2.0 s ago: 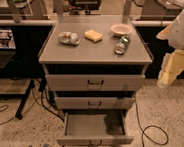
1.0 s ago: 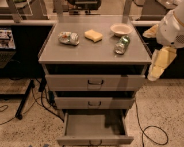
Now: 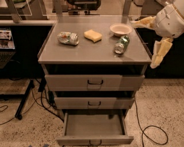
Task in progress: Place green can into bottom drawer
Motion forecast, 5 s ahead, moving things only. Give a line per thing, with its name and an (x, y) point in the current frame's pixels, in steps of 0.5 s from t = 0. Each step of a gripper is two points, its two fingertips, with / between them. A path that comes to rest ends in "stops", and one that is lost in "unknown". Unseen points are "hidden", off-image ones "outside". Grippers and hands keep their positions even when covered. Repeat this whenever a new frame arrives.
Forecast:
robot gripper: (132, 24)/(153, 67) (133, 26)/(153, 67) (139, 25)/(157, 64) (142, 24)/(157, 60) (133, 23)/(149, 57) (131, 25)/(142, 57) (131, 24)/(140, 56) (129, 23)/(137, 55) (123, 23)/(133, 55) (121, 25)/(131, 56) (119, 26)/(128, 56)

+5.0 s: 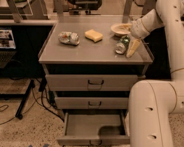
green can: (123, 45) (123, 45) (121, 42) (121, 42) (122, 42) (123, 40) (122, 41) (123, 43) (127, 43) (143, 30) (147, 31)
robot gripper: (119, 26)/(128, 56) (117, 29)/(126, 55) (116, 35)/(122, 51) (117, 35)/(122, 51) (117, 35)/(121, 51) (118, 32)/(122, 47) (120, 33)/(122, 43) (122, 35)/(125, 45) (127, 35)/(130, 46) (146, 19)/(144, 36) (150, 21)/(148, 38)

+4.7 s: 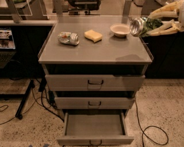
green can: (146, 27) (148, 33) (146, 39) (145, 51) (148, 77) (145, 83) (143, 87) (140, 90) (136, 95) (131, 100) (130, 102)
robot gripper: (149, 17)/(147, 34) (150, 24)/(148, 40) (149, 30)/(146, 47) (149, 43)/(144, 59) (152, 71)/(146, 85) (149, 78)/(144, 91) (147, 81)/(142, 93) (144, 85)/(139, 97) (140, 91)/(134, 101) (135, 96)/(130, 104) (133, 98)/(129, 106)

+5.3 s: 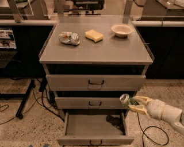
green can: (130, 103) (128, 110) (124, 117) (121, 120) (120, 121) (117, 120) (111, 116) (109, 116) (109, 117) (109, 119) (110, 120)
robot gripper: (133, 98)/(129, 106) (132, 105)/(126, 113) (129, 113)/(123, 119) (124, 116)/(120, 122) (122, 117)/(118, 123) (119, 116)/(115, 122) (113, 112)/(109, 117) (111, 111)/(108, 117) (111, 112)/(108, 117) (111, 113)/(108, 118) (112, 115)/(109, 119)

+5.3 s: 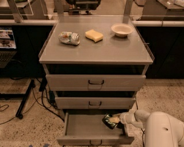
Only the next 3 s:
robot gripper: (112, 116)/(110, 120) (113, 115)/(110, 120) (114, 115)/(110, 119) (119, 113)/(108, 122) (122, 113)/(109, 124) (125, 115)/(111, 127) (133, 119)/(116, 131)

